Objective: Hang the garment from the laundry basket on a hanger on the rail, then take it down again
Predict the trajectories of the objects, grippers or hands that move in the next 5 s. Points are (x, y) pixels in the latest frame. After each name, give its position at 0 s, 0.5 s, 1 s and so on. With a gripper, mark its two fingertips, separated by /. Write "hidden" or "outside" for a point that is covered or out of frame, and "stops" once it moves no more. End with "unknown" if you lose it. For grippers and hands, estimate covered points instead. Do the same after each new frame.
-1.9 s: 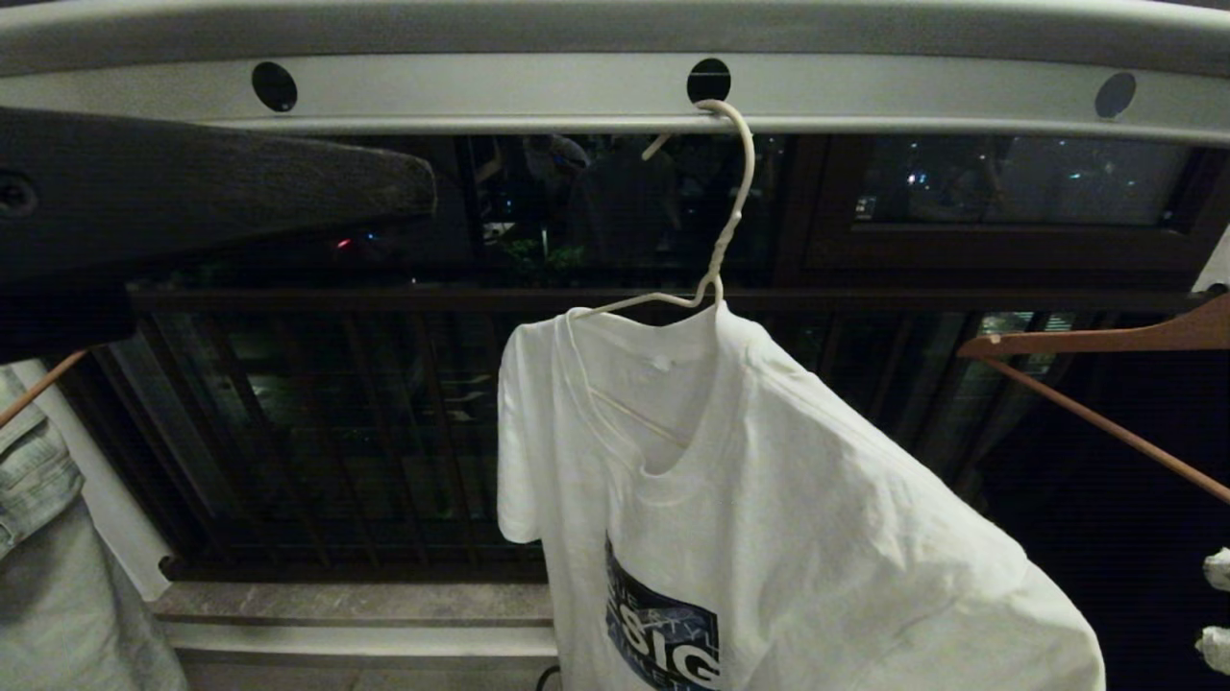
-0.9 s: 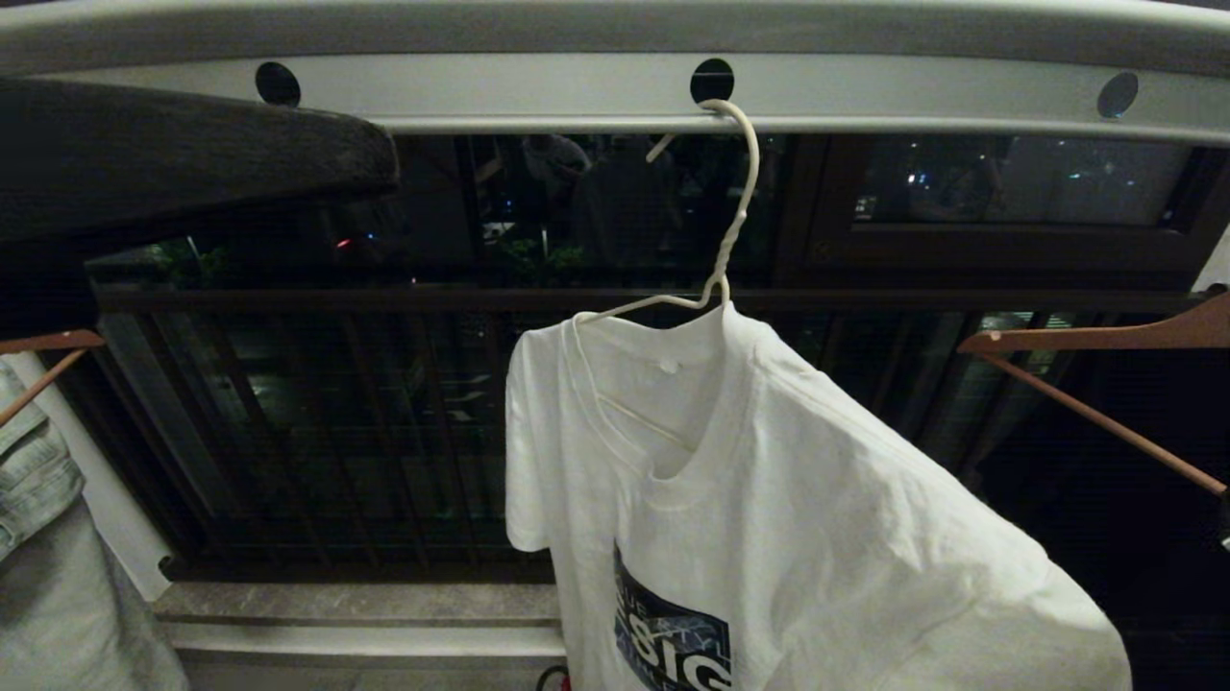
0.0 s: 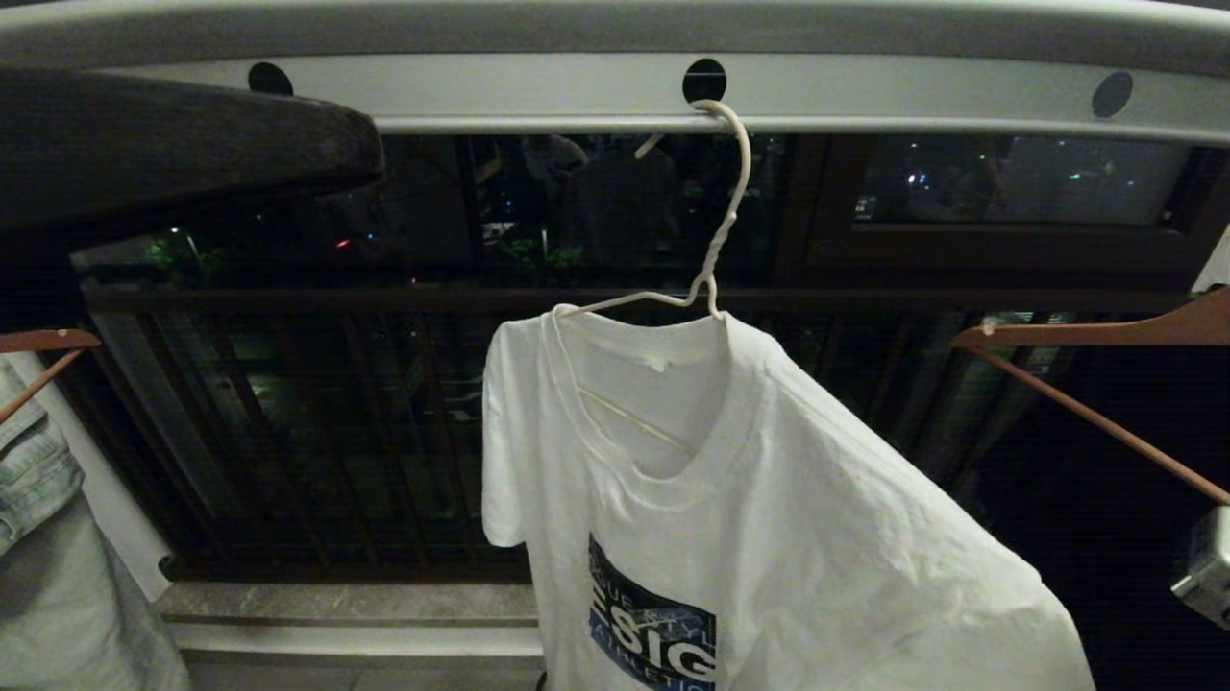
white printed T-shirt: (730, 553) (727, 553) (733, 557) (728, 557) (726, 559) (720, 558) (709, 555) (708, 554) (723, 559) (751, 566) (738, 563)
white wire hanger: (698, 349) (719, 353) (734, 357) (732, 357) (721, 355) (705, 349) (689, 343) (684, 340) (698, 345) (728, 358) (717, 351)
robot's left gripper: (368, 130)/(366, 124) (361, 126)/(360, 121) (358, 123)/(356, 118) (348, 118)/(346, 112) (338, 109)/(335, 103) (333, 106)/(330, 99) (328, 109)/(325, 102) (128, 241)/(120, 239) outside outside outside

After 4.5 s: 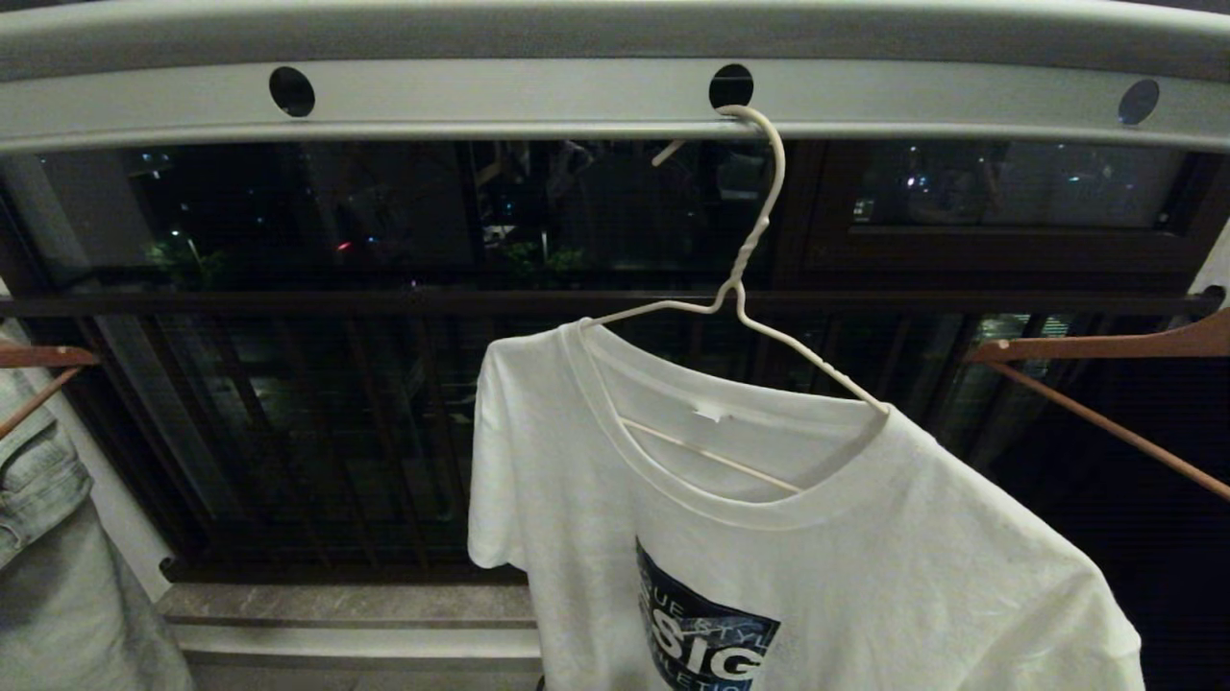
white printed T-shirt: (753, 566) (737, 563) (723, 561) (713, 556) (716, 555) (730, 560) (750, 567) (725, 560) (710, 554) (717, 557) (722, 558)
white wire hanger: (730, 359) (716, 351) (701, 348) (687, 341) (695, 343) (711, 349) (726, 355) (708, 349) (689, 342) (691, 342) (701, 346)

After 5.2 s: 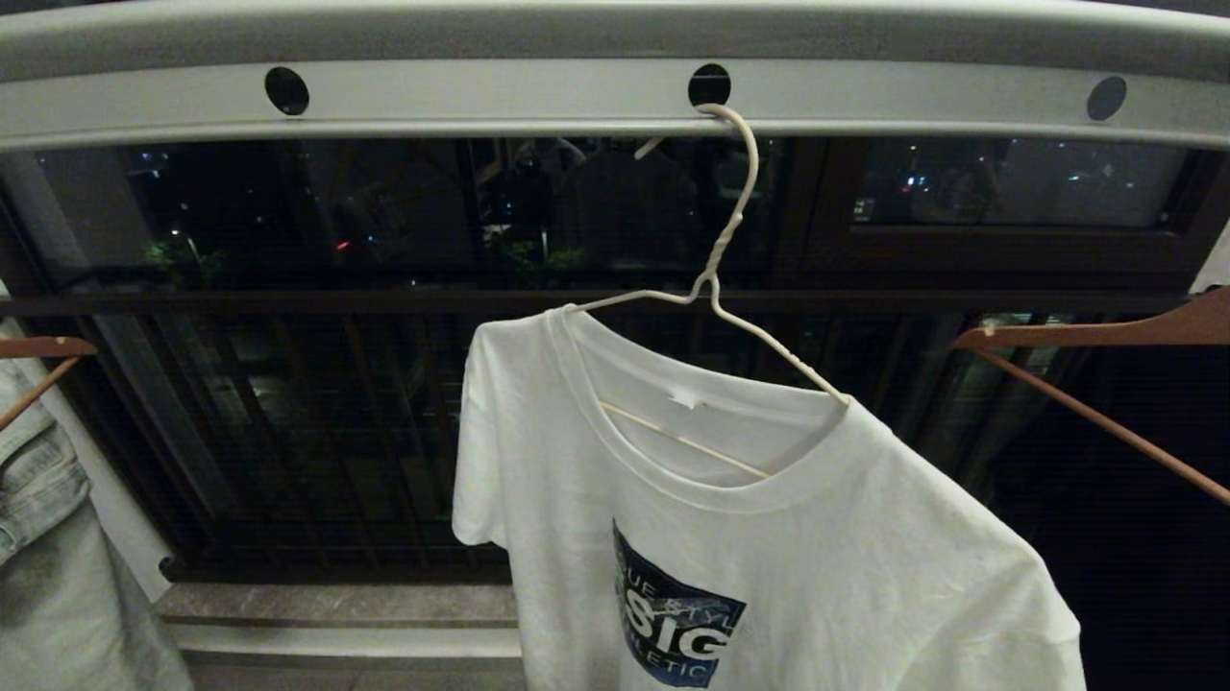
white printed T-shirt: (726, 559) (744, 564) (739, 563) (714, 555) (715, 554) (728, 559) (709, 551) (701, 541) (704, 538) (705, 535) (715, 538)
white wire hanger: (707, 347) (723, 355) (714, 350) (695, 344) (691, 343) (702, 346) (694, 341) (690, 330) (696, 324) (707, 317) (726, 317)
robot's right gripper: outside (1174, 271)/(1174, 270) (931, 226)/(938, 218) (770, 236)/(815, 211) (664, 266)/(734, 227) (612, 273)/(692, 232) (612, 275)/(672, 244) (643, 269)/(648, 267) (650, 257)/(655, 255) (657, 246)/(662, 244) (666, 238)/(671, 235)

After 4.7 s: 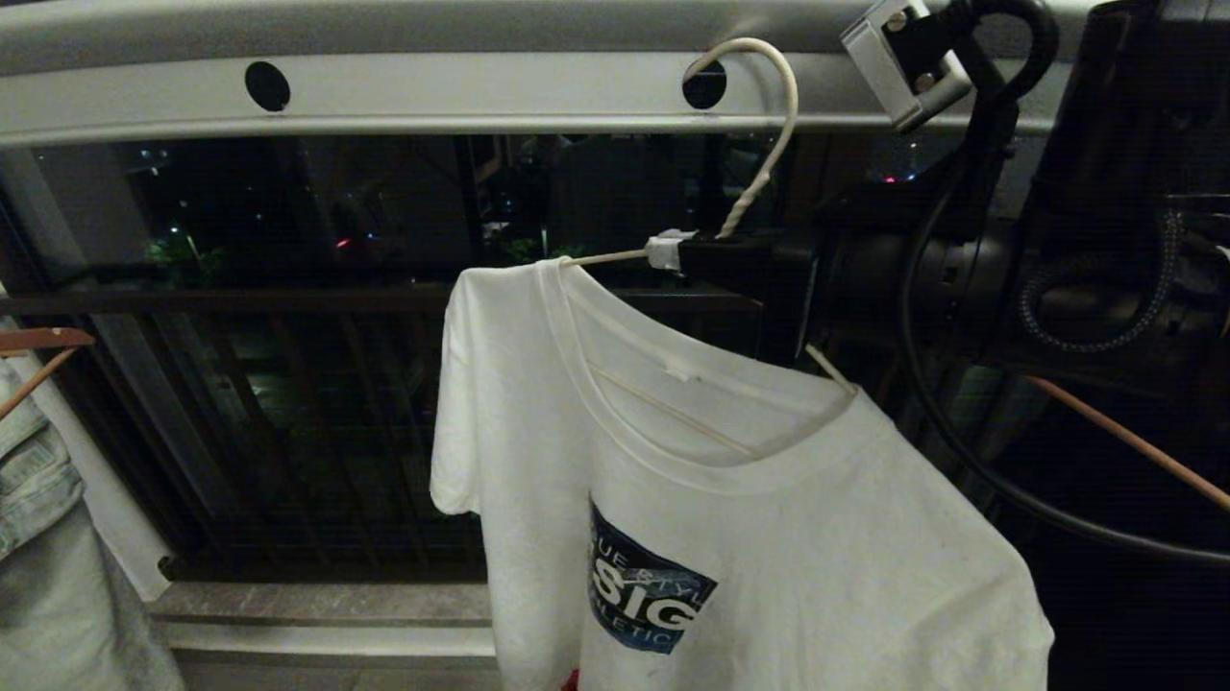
white printed T-shirt: (705, 534) (720, 541) (759, 580) (776, 601) (778, 610) (739, 584) (719, 560) stops
white wire hanger: (711, 315) (733, 318) (775, 377) (783, 417) (773, 434) (744, 404) (726, 382) (725, 382) (730, 378) stops
robot's left gripper: outside outside outside outside outside (1, 661)/(6, 663) (321, 463)/(323, 466) (540, 462)/(544, 464) (571, 411)/(639, 424) (542, 374)/(639, 386) (533, 360)/(640, 372)
robot's right gripper: (657, 241)/(662, 239) (677, 240)/(682, 238) (720, 299)/(724, 295) (729, 352)/(732, 348) (723, 369)/(727, 366) (703, 340)/(707, 337) (690, 323)/(694, 321) stops

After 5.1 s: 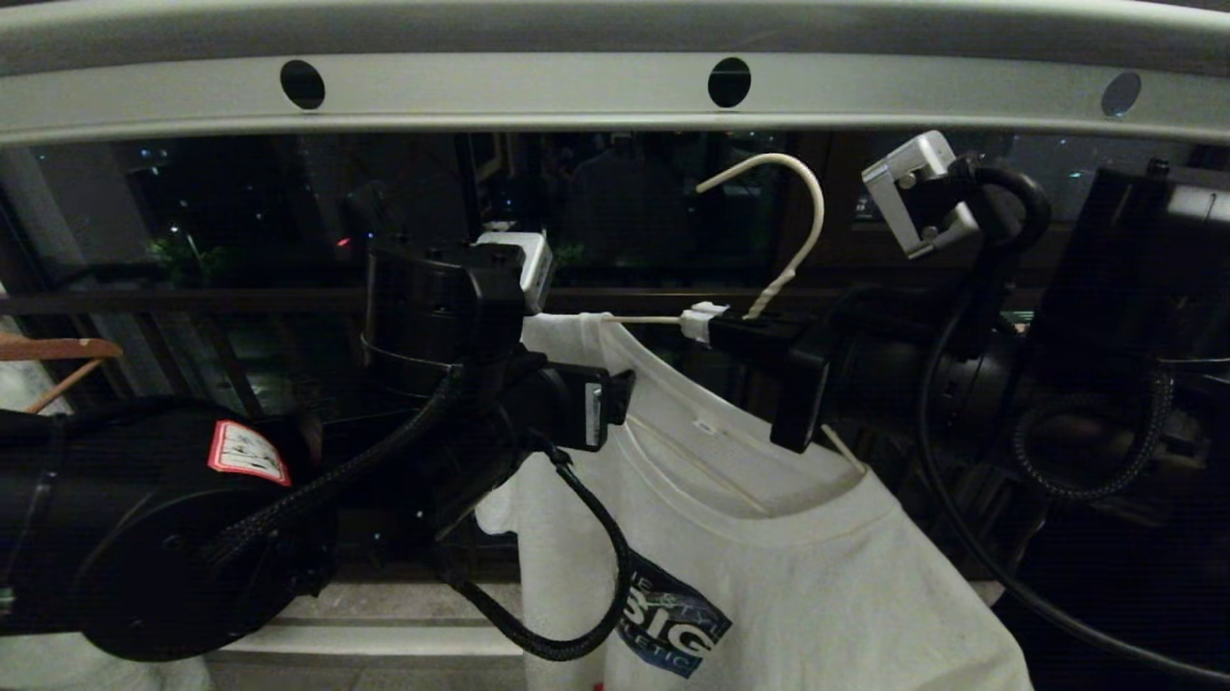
white printed T-shirt: (719, 564) (717, 563) (715, 562) (709, 558) (694, 542) (678, 523) (670, 515) (687, 525) (692, 533) (692, 540) (668, 552)
white wire hanger: (738, 376) (738, 374) (738, 374) (736, 374) (725, 374) (712, 374) (708, 375) (710, 376) (704, 371) (691, 351) (682, 341)
robot's left gripper: (527, 359)/(635, 372) (504, 338)/(618, 352) (524, 341)/(592, 349) (547, 331)/(552, 332) (479, 290)/(483, 290) (456, 273)/(461, 272) (470, 270)/(473, 269) (500, 287)/(503, 285) (510, 310)/(512, 308) (528, 332)/(531, 331) (554, 344)/(558, 344)
robot's right gripper: (690, 316)/(694, 314) (690, 315)/(695, 312) (691, 313)/(695, 310) (692, 313)/(696, 310) (691, 319)/(696, 317) (693, 321)/(697, 318) (693, 322)/(697, 319) (695, 318)/(699, 315) (682, 308)/(687, 306) (672, 293)/(677, 290) (668, 265)/(672, 263)

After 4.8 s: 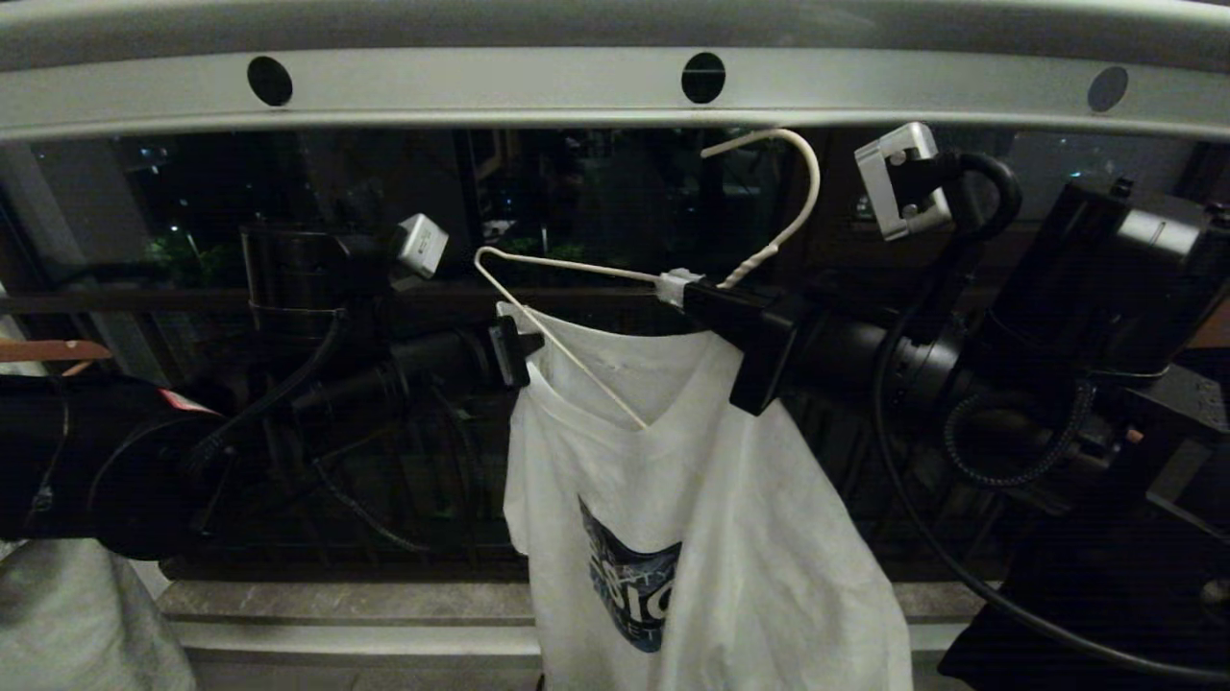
white printed T-shirt: (684, 537) (643, 573) (600, 607) (605, 626) (625, 630) (619, 640) (623, 660) (627, 670) stops
white wire hanger: (682, 344) (682, 338) (688, 330) (706, 339) (719, 330) (713, 342) (710, 349) (704, 387) (706, 455) (737, 498) (743, 456)
robot's left gripper: (545, 340)/(548, 339) (577, 382)/(581, 382) (599, 433)/(603, 433) (616, 493)/(619, 495) (627, 503)/(630, 504) (619, 517)/(622, 519) (592, 519)/(631, 541) (570, 526)/(573, 528) (531, 488)/(534, 490) (463, 483)/(466, 485) (438, 447)/(442, 450)
robot's right gripper: (669, 274)/(673, 272) (666, 267)/(671, 266) (673, 259)/(677, 258) (685, 278)/(689, 276) (696, 268)/(701, 267) (692, 280)/(696, 278) (688, 287)/(692, 285) (679, 312)/(683, 310) (663, 395)/(668, 391) (705, 439)/(711, 434) (741, 370)/(747, 365)

